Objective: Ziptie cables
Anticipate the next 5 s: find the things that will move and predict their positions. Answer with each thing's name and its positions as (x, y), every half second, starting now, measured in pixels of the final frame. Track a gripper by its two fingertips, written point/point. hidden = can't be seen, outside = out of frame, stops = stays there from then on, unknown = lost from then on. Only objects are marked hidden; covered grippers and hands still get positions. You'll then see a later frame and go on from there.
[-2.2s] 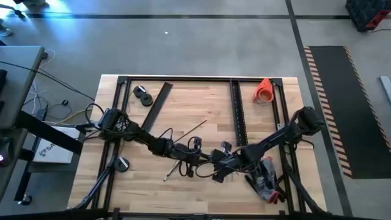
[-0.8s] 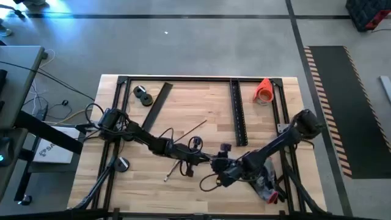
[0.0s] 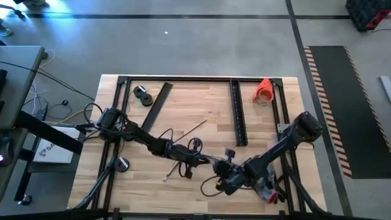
multicolored cable bundle: (199, 159) (199, 159) (199, 159) (199, 160) (199, 162) (199, 164) (202, 169) (203, 171) (204, 171) (204, 172) (203, 164)
black zip tie: (209, 158) (210, 159) (210, 161) (210, 163) (213, 169) (217, 177) (220, 185) (218, 189) (216, 191) (217, 192) (208, 186)
left gripper: (211, 160)/(210, 163) (210, 157)/(209, 159) (209, 161)/(208, 163) (208, 162)/(207, 164) (208, 162)/(207, 165) (207, 163)/(206, 166) (206, 162)/(205, 164) (206, 161)/(205, 163) (194, 163)/(192, 168) (175, 165)/(172, 175) (164, 156)/(159, 166)
right gripper: (210, 159)/(208, 164) (221, 169)/(217, 176) (211, 163)/(209, 169) (210, 163)/(208, 166) (217, 174)/(216, 177) (227, 188)/(225, 191) (236, 204)/(234, 207) (237, 205)/(234, 213) (222, 192)/(219, 202) (201, 175)/(200, 183) (191, 160)/(191, 166)

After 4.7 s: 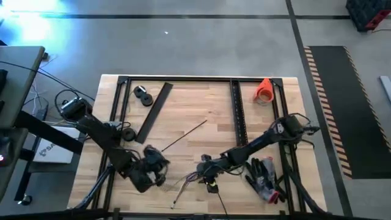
multicolored cable bundle: (204, 172) (202, 159) stops
black zip tie: (218, 193) (201, 181) stops
black zip tie: (184, 136) (184, 136) (184, 136) (186, 142) (188, 148) (189, 150) (190, 150) (183, 150) (176, 154) (171, 161) (168, 165)
left gripper: (167, 161)/(164, 172) (162, 153)/(156, 162) (167, 151)/(162, 158) (165, 153)/(162, 157) (164, 158)/(162, 159) (164, 160)/(162, 162) (166, 163)/(164, 165) (167, 168)/(165, 170) (167, 172)/(165, 174) (168, 174)/(167, 176) (169, 175)/(167, 177)
right gripper: (195, 171)/(195, 178) (189, 153)/(188, 158) (190, 161)/(189, 169) (196, 170)/(195, 177) (194, 169)/(194, 177) (190, 165)/(190, 175) (191, 168)/(190, 178) (193, 166)/(192, 176) (185, 163)/(184, 174) (170, 163)/(169, 174) (164, 166)/(164, 172)

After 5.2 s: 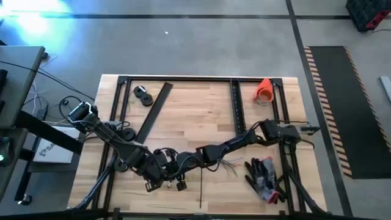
black zip tie: (168, 166) (167, 171) (170, 177) (172, 182) (175, 185) (182, 184) (188, 184) (192, 181) (193, 176) stops
left gripper: (169, 175)/(167, 177) (169, 174)/(165, 183) (164, 174)/(161, 184) (158, 175)/(156, 185) (161, 177)/(160, 187) (177, 182)/(177, 189) (194, 186)/(193, 190) (200, 186)/(200, 189) (200, 183)/(199, 186) stops
right gripper: (164, 168)/(164, 172) (163, 168)/(163, 171) (164, 173)/(164, 176) (165, 179)/(165, 181) (171, 183)/(171, 185) (183, 185)/(183, 187) (195, 187)/(195, 190) (202, 190)/(201, 195) (204, 194)/(203, 203) (204, 191)/(203, 201) (202, 183)/(202, 193)

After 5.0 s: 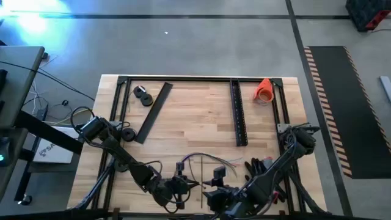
black zip tie: (194, 175) (194, 175) (194, 175) (194, 175) (195, 176) (198, 180) (199, 182) (194, 183) (194, 178) (190, 169) (185, 158)
left gripper: (200, 183)/(199, 185) (199, 183)/(199, 185) (199, 183)/(199, 185) (199, 183)/(199, 185) (196, 181)/(195, 184) (182, 171)/(179, 180) (183, 163)/(179, 172) (183, 160)/(181, 164) (182, 164)/(179, 167) (182, 168)/(180, 172) (182, 172)/(180, 177)
right gripper: (202, 183)/(202, 193) (202, 184)/(202, 193) (200, 185)/(200, 193) (200, 186)/(200, 191) (201, 188)/(201, 191) (204, 194)/(204, 197) (205, 196)/(205, 199) (203, 202)/(203, 204) (198, 194)/(198, 196) (193, 186)/(193, 188) (188, 179)/(187, 182)

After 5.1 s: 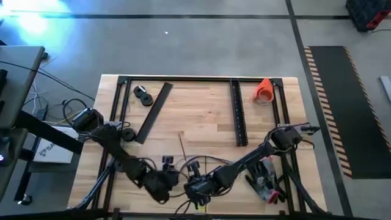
left gripper: (181, 173)/(180, 178) (183, 175)/(181, 179) (185, 176)/(183, 180) (187, 178)/(185, 181) (187, 174)/(185, 177) (187, 170)/(186, 172) (187, 167)/(186, 170) (187, 167)/(186, 170) (188, 167)/(186, 170) (190, 165)/(188, 167) (191, 164)/(189, 166)
right gripper: (187, 178)/(186, 180) (186, 175)/(186, 178) (185, 173)/(185, 176) (184, 170)/(184, 174) (183, 152)/(185, 159) (182, 134)/(185, 144) (180, 124)/(185, 135) (179, 124)/(184, 135) (178, 124)/(183, 135) (183, 143)/(184, 145) (185, 151)/(185, 153)

